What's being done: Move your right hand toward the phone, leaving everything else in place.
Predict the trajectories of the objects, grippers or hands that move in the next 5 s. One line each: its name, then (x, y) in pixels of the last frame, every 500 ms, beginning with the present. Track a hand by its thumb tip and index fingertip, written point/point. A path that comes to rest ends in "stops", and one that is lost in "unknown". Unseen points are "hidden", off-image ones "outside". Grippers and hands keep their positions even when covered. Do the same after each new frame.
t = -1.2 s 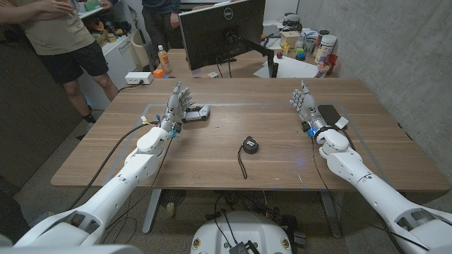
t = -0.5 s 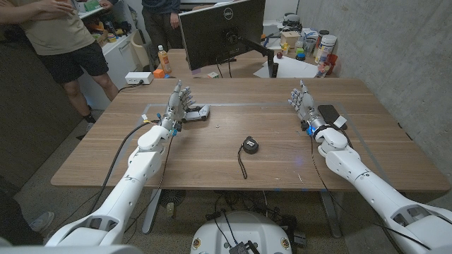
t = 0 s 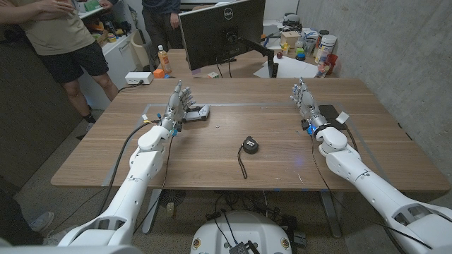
right hand: (300, 78)/(295, 85) (295, 78)/(295, 75) (281, 82)/(287, 75) (274, 91)/(279, 82) (268, 101)/(272, 90) (261, 111)/(265, 97) (269, 107)/(272, 93) (279, 107)/(284, 92) (290, 107)/(297, 93) (299, 108)/(307, 95) (307, 110)/(315, 97)

